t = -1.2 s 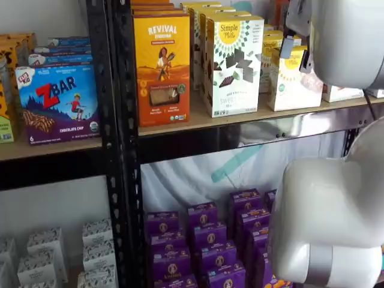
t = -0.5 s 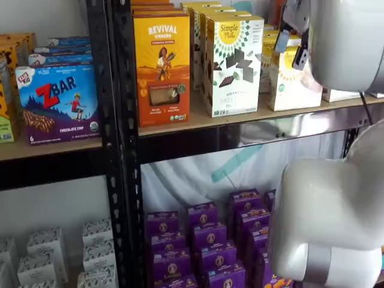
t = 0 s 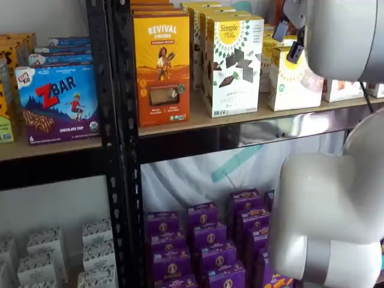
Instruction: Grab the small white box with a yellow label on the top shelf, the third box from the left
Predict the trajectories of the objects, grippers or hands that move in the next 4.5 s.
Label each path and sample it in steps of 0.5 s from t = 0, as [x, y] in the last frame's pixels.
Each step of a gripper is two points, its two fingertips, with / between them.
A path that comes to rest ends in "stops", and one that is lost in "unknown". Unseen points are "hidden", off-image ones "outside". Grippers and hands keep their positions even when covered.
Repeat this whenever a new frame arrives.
small white box with yellow label: [296, 79] [296, 79] [296, 79] [296, 79] [296, 79] [296, 79] [297, 79] [299, 80] [302, 82] [308, 90]
robot gripper: [277, 41]/[292, 62] [279, 48]/[294, 68] [282, 53]/[297, 74] [282, 56]/[296, 78] [283, 57]/[295, 78] [284, 59]/[293, 78] [285, 63]/[292, 76] [288, 65]/[294, 77] [291, 66]/[296, 79] [297, 73]/[303, 86]

